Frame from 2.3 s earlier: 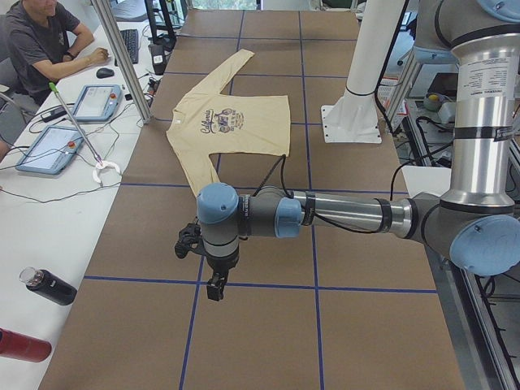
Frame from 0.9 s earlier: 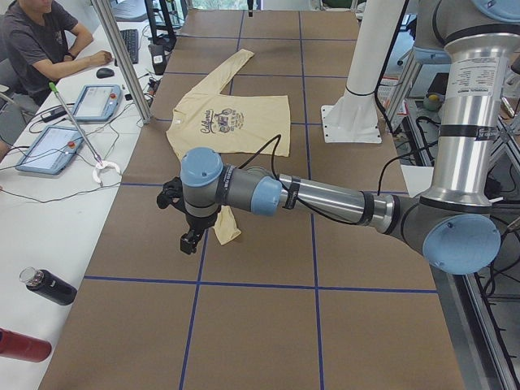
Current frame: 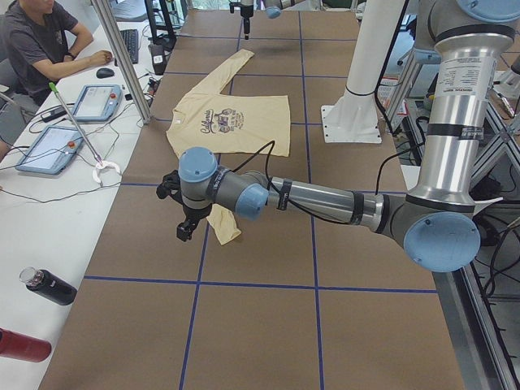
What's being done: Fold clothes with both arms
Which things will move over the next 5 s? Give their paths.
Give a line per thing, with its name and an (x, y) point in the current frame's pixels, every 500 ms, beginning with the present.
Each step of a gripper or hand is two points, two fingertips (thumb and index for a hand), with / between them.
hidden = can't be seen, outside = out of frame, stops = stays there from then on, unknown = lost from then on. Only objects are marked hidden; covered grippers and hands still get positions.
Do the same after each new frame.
robot's left gripper: (189, 237)/(207, 216) (186, 237)/(203, 215) (186, 237)/(203, 215) (186, 237)/(203, 215) (187, 236)/(204, 214) (187, 237)/(204, 215) (188, 239)/(204, 216) (189, 243)/(205, 221) (190, 249)/(206, 226) stops
robot's right gripper: (248, 39)/(247, 34) (248, 50)/(247, 43) (248, 54)/(247, 47) (249, 56)/(249, 49) (248, 57)/(248, 52) (244, 54)/(244, 53) (231, 50)/(231, 50) (212, 56)/(212, 56) (200, 76)/(200, 76) (199, 95)/(199, 95) (205, 106)/(204, 104)

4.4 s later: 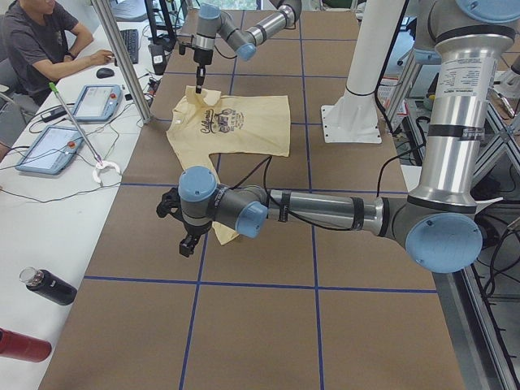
robot's left gripper: (191, 251)/(206, 228) (190, 252)/(205, 228) (187, 257)/(202, 234) (185, 248)/(198, 224) (188, 241)/(200, 218) stops
robot's right gripper: (199, 94)/(199, 93) (204, 105)/(204, 104) (204, 109)/(206, 103) (206, 109)/(208, 100) (207, 113)/(208, 104) (204, 125)/(205, 116) (203, 128)/(203, 119) (203, 129)/(204, 122) (203, 128)/(203, 126) (203, 129)/(203, 128) (203, 130)/(203, 130)

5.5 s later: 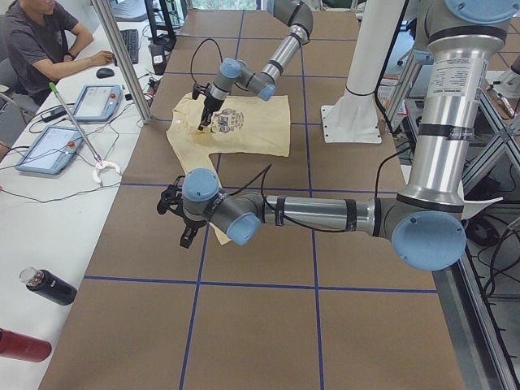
robot's left gripper: (188, 242)/(200, 218) (188, 242)/(200, 218) (187, 240)/(199, 216) (186, 229)/(196, 206) (203, 221)/(208, 199) (222, 231)/(222, 210) (224, 245)/(223, 224) (223, 246)/(222, 225) (225, 245)/(225, 226) (226, 245)/(226, 229) (226, 245)/(226, 232)
robot's right gripper: (200, 129)/(200, 129) (195, 128)/(195, 127) (196, 131)/(196, 124) (198, 122)/(199, 111) (204, 100)/(205, 90) (211, 84)/(211, 74) stops

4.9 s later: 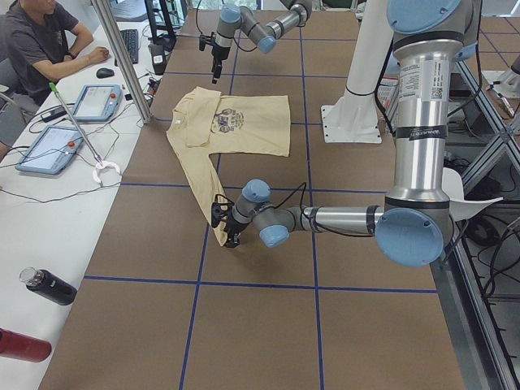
yellow long-sleeve shirt: (224, 136) (224, 136) (224, 135) (224, 134) (225, 131) (225, 128) stops
human hand on the right: (65, 58)/(63, 63) (65, 58)/(63, 63) (65, 58)/(63, 63) (65, 58)/(63, 63) (65, 58)/(63, 63) (65, 58)/(63, 63) (65, 58)/(63, 63) (65, 58)/(63, 63) (68, 58)/(67, 62) (82, 54)/(83, 58) (96, 50)/(100, 55)
robot's left gripper: (226, 245)/(226, 232) (226, 242)/(226, 233) (226, 234)/(226, 233) (226, 201)/(226, 200) (213, 142)/(213, 142) (204, 102)/(204, 101) (195, 84)/(195, 83) (208, 79)/(208, 78) (210, 90)/(210, 89) (215, 93)/(215, 92) (230, 91)/(230, 78)
robot's right gripper: (214, 83)/(214, 73) (215, 83)/(214, 73) (215, 83)/(215, 73) (217, 79)/(217, 69) (223, 66)/(224, 56) (227, 54)/(228, 44) stops

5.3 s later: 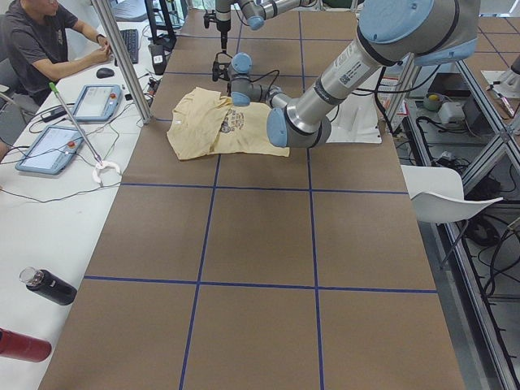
robot's left gripper: (228, 93)/(229, 75) (229, 103)/(229, 85) (241, 119)/(242, 102) (250, 122)/(252, 104) stops
robot's right gripper: (226, 53)/(226, 44) (227, 57)/(228, 49) (245, 66)/(247, 59) (267, 86)/(269, 79) (283, 97)/(284, 91) (286, 99)/(287, 93) (288, 100)/(288, 96) (288, 100)/(289, 96) (290, 98)/(290, 98) stops

